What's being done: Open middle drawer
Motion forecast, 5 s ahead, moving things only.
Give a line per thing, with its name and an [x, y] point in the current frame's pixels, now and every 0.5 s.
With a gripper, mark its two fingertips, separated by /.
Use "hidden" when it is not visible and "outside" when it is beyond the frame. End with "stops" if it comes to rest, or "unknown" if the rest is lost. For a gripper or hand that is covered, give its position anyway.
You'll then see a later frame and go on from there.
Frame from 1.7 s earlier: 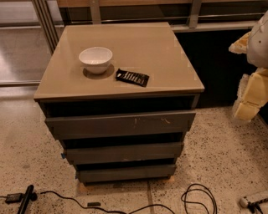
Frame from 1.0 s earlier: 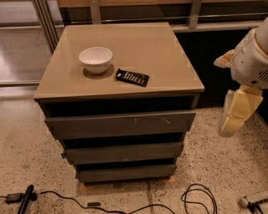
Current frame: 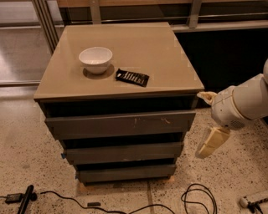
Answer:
robot gripper: [198, 94]/[198, 157] [192, 100]/[191, 158] [186, 105]/[183, 159] [183, 112]/[179, 164] [179, 119]/[175, 168] [171, 121]/[171, 171] [166, 124]/[167, 173] [161, 129]/[162, 175] [160, 135]/[160, 178] [159, 139]/[158, 181] [159, 139]/[157, 180]

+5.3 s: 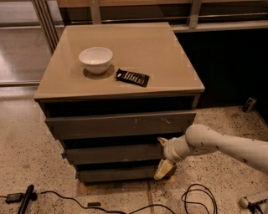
grey wooden drawer: [124, 150] [124, 150] [124, 150] [124, 154] [124, 157] stops
robot gripper: [158, 138]/[156, 178] [157, 139]/[154, 178] [155, 140]/[152, 178] [154, 146]/[152, 173] [153, 153]/[152, 168] [152, 157]/[152, 165] [152, 157]/[152, 164] [152, 156]/[152, 164] [154, 150]/[152, 170] [160, 147]/[157, 183] [171, 159]/[169, 204]

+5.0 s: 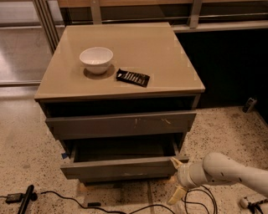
robot gripper: [171, 159]/[169, 204] [169, 158]/[168, 202] [163, 154]/[164, 199] [163, 153]/[162, 197] [160, 151]/[158, 190] [159, 153]/[156, 182] [158, 158]/[157, 171] [158, 162]/[157, 175] [158, 164]/[157, 176] stops

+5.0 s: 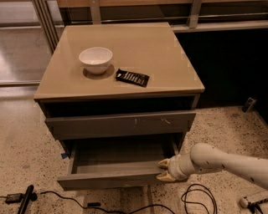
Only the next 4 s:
grey wooden drawer: [124, 164] [124, 164] [124, 164] [124, 165] [123, 170] [124, 171] stops
robot gripper: [157, 165]/[157, 177] [160, 157]/[159, 191] [161, 159]/[160, 191] [162, 167]/[160, 188] [166, 176]/[165, 186] [167, 178]/[165, 189] [168, 180]/[167, 191] [169, 179]/[167, 193] [169, 175]/[167, 197]

